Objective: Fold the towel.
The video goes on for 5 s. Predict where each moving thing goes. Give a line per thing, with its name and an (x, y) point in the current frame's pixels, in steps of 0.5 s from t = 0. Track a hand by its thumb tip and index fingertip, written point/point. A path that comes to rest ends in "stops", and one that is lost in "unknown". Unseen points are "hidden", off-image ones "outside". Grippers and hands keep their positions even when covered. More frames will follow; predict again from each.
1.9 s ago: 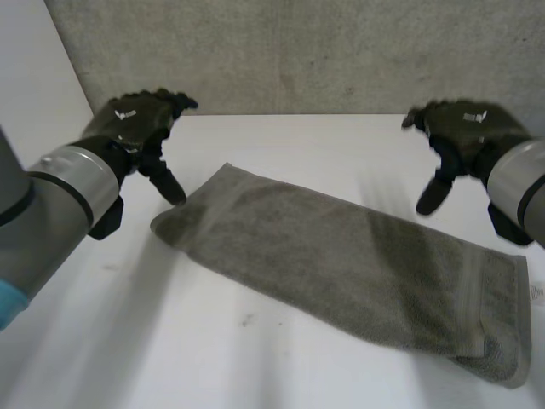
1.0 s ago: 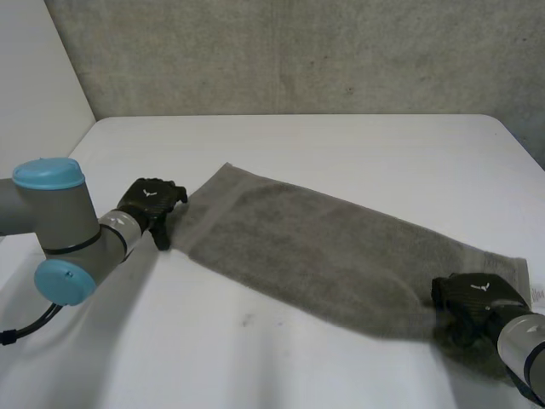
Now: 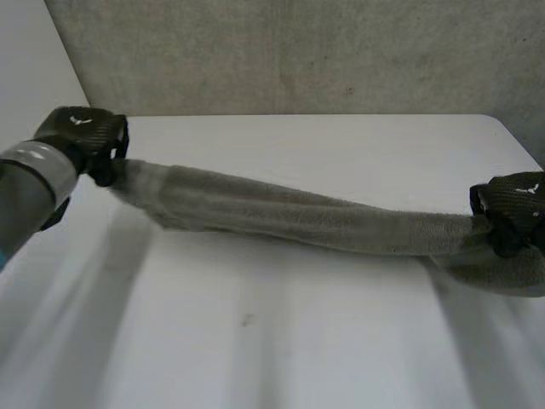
gray towel: (313, 224) (285, 158) (273, 220) (278, 251) (287, 276) (286, 283) (290, 265) (293, 245) (299, 251) stops
left robot hand: (106, 181)/(120, 160) (109, 99)/(119, 84) (118, 212)/(126, 196) (105, 269)/(115, 251) (94, 296)/(108, 273) (81, 303)/(96, 279) (105, 262)/(118, 242) (119, 225)/(129, 210) (133, 210)/(124, 140) (119, 268)/(132, 216) (124, 282)/(141, 240)
right robot hand: (503, 251)/(478, 216) (456, 95)/(443, 68) (419, 213)/(405, 183) (422, 277)/(397, 245) (445, 315)/(408, 278) (455, 315)/(415, 275) (439, 242)/(410, 217) (427, 216)/(403, 191) (434, 206)/(414, 142) (440, 284)/(419, 236) (450, 301)/(431, 259)

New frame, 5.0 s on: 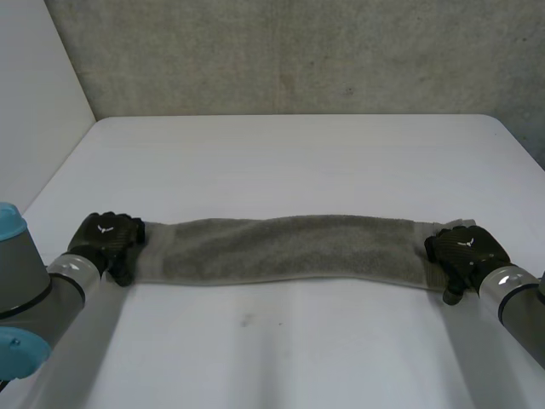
gray towel: (299, 251) (297, 249) (294, 250) (295, 256) (302, 234) (290, 87) (286, 195) (284, 261) stops
left robot hand: (124, 282)/(141, 240) (128, 280)/(142, 239) (121, 263)/(135, 231) (114, 249)/(129, 224) (106, 211)/(121, 189) (95, 97)/(101, 62) (129, 210)/(139, 148) (151, 273)/(164, 209) (153, 262)/(170, 227) (158, 266)/(175, 225) (162, 269)/(181, 223)
right robot hand: (450, 301)/(431, 259) (450, 277)/(432, 246) (459, 270)/(440, 241) (467, 265)/(447, 238) (476, 232)/(453, 210) (474, 122)/(457, 93) (449, 227)/(429, 199) (434, 291)/(411, 264) (434, 292)/(411, 265) (435, 290)/(412, 263) (436, 288)/(413, 261)

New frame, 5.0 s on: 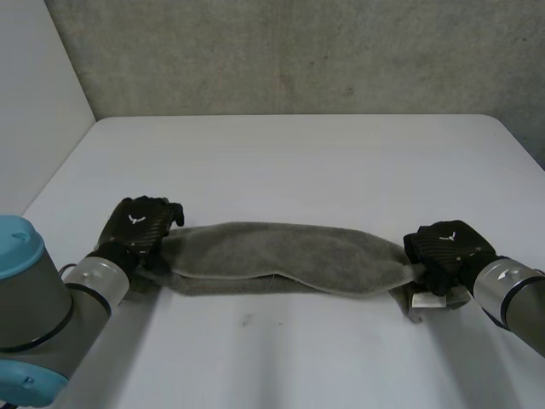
gray towel: (284, 261) (282, 260) (276, 234) (254, 145) (274, 194) (273, 200) (268, 196) (252, 192) (263, 208) (289, 242) (289, 193)
left robot hand: (162, 269)/(181, 223) (173, 270)/(188, 240) (165, 224)/(176, 202) (142, 97)/(152, 76) (161, 219)/(174, 199) (162, 202)/(179, 179) (158, 152)/(181, 124) (143, 144)/(162, 120) (140, 171)/(158, 150) (126, 278)/(146, 260) (146, 158)/(158, 143)
right robot hand: (436, 288)/(413, 261) (434, 293)/(411, 266) (434, 255)/(412, 229) (433, 115)/(418, 89) (408, 211)/(392, 187) (362, 252)/(348, 204) (312, 279)/(301, 202) (378, 235)/(371, 204) (432, 188)/(422, 168) (490, 276)/(452, 254) (456, 135)/(439, 115)

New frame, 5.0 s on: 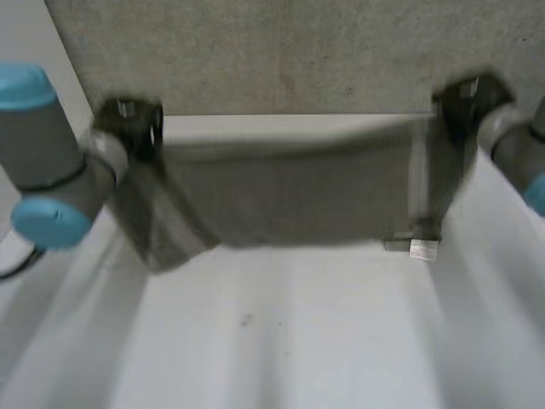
gray towel: (289, 193) (289, 212) (289, 230) (294, 262) (293, 240) (294, 240) (294, 240) (294, 240) (358, 247) (399, 254) (330, 254)
left robot hand: (146, 158)/(158, 143) (131, 212)/(148, 194) (115, 266)/(138, 244) (114, 300)/(139, 278) (151, 205)/(164, 192) (160, 213)/(184, 165) (157, 195)/(176, 124) (153, 220)/(157, 142) (154, 228)/(154, 150) stops
right robot hand: (456, 135)/(439, 115) (479, 194)/(454, 171) (503, 254)/(469, 228) (525, 285)/(481, 256) (454, 216)/(436, 191) (449, 219)/(427, 172) (453, 199)/(436, 134) (459, 261)/(443, 216) outside outside (271, 300)/(240, 264)

